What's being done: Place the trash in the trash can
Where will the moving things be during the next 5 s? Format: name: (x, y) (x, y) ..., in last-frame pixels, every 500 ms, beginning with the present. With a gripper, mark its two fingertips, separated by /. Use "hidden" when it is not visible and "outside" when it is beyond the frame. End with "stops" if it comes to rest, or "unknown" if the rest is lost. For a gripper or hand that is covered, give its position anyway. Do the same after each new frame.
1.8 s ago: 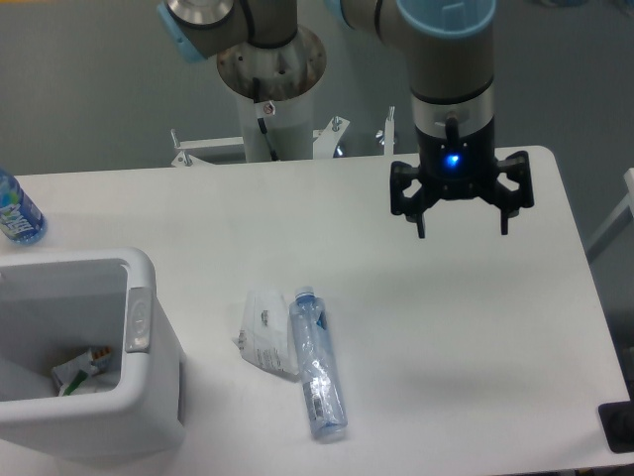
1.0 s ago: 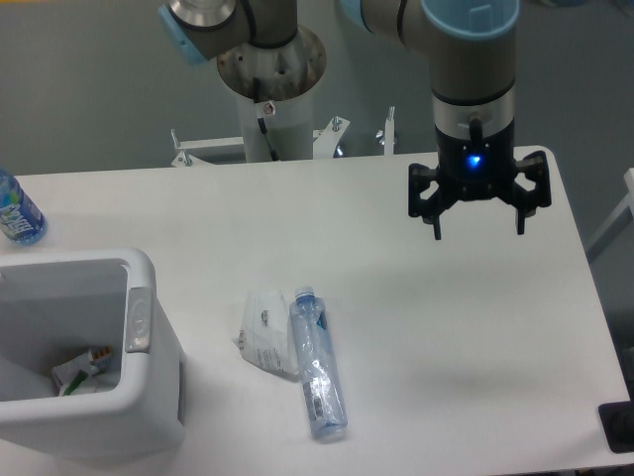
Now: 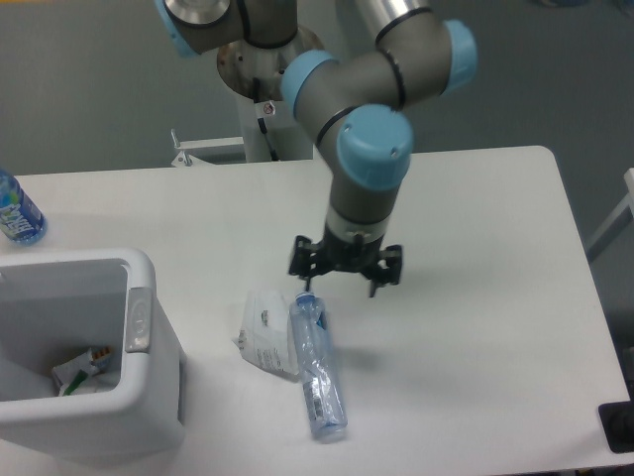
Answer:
white plastic wrapper: (266, 334) (266, 334) (263, 336) (257, 339) (256, 342) (260, 349) (264, 357) (169, 334) (127, 350) (101, 369) (101, 369)
gripper: (367, 291)/(308, 286) (319, 313)/(263, 307) (304, 309)/(252, 302) (276, 308)/(273, 307) (274, 307)/(274, 307) (285, 321)/(285, 321) (294, 322)/(294, 322) (171, 264)/(171, 264) (103, 259)/(67, 246) (148, 262)/(60, 231) (352, 321)/(275, 315)

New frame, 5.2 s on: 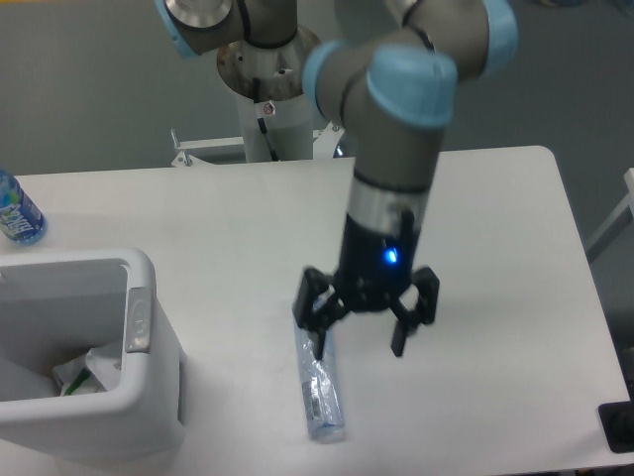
clear plastic bottle: (318, 365) (318, 365) (318, 365) (318, 365) (318, 365) (319, 365) (323, 365) (334, 366) (358, 376) (347, 387) (220, 357)
gripper: (404, 350)/(332, 355) (406, 395)/(343, 396) (371, 410)/(312, 409) (357, 410)/(300, 409) (353, 409)/(298, 409) (347, 410)/(304, 410) (341, 411)/(310, 410) (345, 409)/(314, 409) (389, 419)/(351, 419) (387, 413)/(339, 414) (251, 394)/(195, 387)

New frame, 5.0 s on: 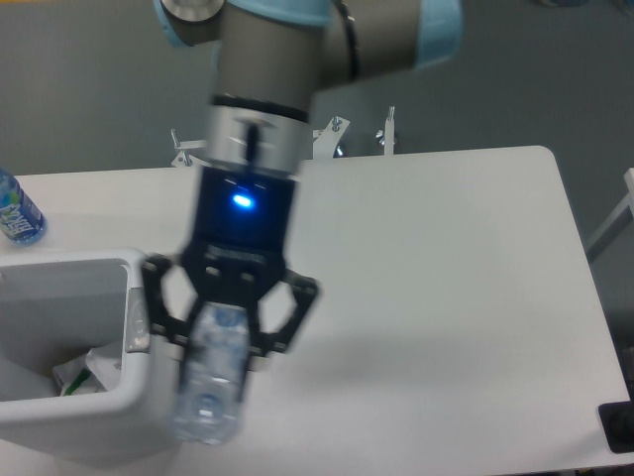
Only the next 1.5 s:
clear plastic bottle: (220, 357) (92, 328) (80, 352) (68, 376)
gripper: (251, 394)/(195, 387) (111, 351)/(52, 338) (25, 363)/outside (130, 363)/(30, 337)

